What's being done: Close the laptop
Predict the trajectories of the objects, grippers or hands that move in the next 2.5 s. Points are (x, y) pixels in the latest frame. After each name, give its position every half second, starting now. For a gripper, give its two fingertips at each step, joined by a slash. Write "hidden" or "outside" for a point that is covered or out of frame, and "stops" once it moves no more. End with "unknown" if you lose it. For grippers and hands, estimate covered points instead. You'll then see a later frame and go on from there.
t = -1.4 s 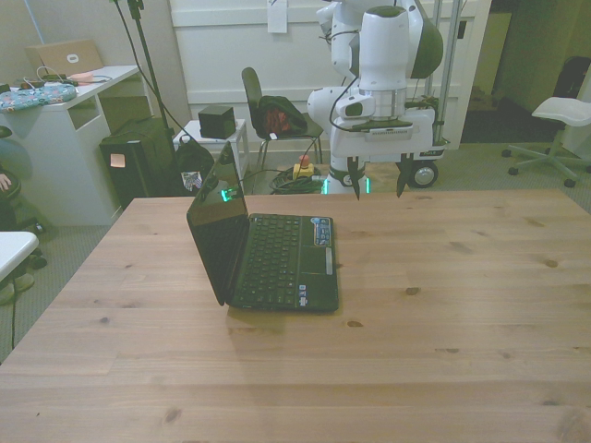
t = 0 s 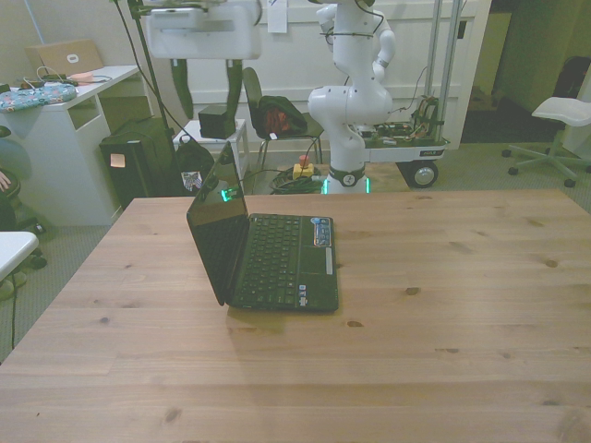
gripper: (198, 114)/(237, 116) (141, 139)/(169, 143) (154, 177)/(186, 181) (161, 177)/(189, 180) (184, 180)/(197, 181) (228, 189)/(229, 189)

